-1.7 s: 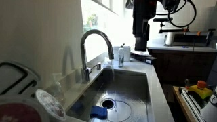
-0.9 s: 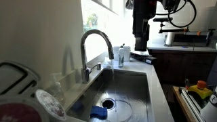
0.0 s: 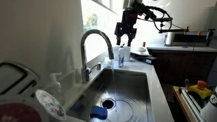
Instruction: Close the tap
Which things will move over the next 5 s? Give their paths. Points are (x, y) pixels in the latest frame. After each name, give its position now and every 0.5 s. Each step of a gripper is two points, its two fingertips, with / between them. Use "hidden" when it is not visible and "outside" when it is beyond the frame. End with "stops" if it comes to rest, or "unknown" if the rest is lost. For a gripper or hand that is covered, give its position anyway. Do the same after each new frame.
gripper: (127, 46)/(118, 45) (127, 39)/(119, 37) (127, 38)/(119, 36) (122, 38)/(116, 37) (117, 43)/(113, 43) (115, 45)/(111, 45) (110, 51)/(107, 53) (105, 55)/(103, 58) (102, 58)/(100, 61) (100, 62)/(99, 64) (100, 65)/(99, 66)

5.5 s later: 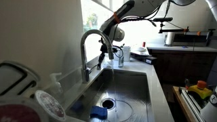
gripper: (99, 66)/(99, 66) (98, 66)/(98, 66) (98, 66)/(98, 66) (95, 65)/(95, 65) (94, 62)/(93, 62) (96, 60)/(94, 62) (97, 62)/(96, 64) (97, 64)/(97, 66) stops

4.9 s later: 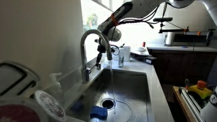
gripper: (97, 66)/(97, 66) (93, 63)/(93, 63) (93, 62)/(92, 63) (91, 62)/(90, 62) (90, 62)/(90, 62) (90, 62)/(89, 62) (89, 62)/(89, 62) (88, 62)/(87, 62) stops

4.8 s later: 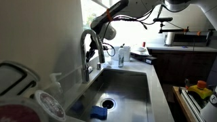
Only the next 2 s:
gripper: (87, 62)/(87, 62) (87, 59)/(86, 59) (92, 55)/(89, 57) (100, 52)/(96, 55) (106, 51)/(103, 54)

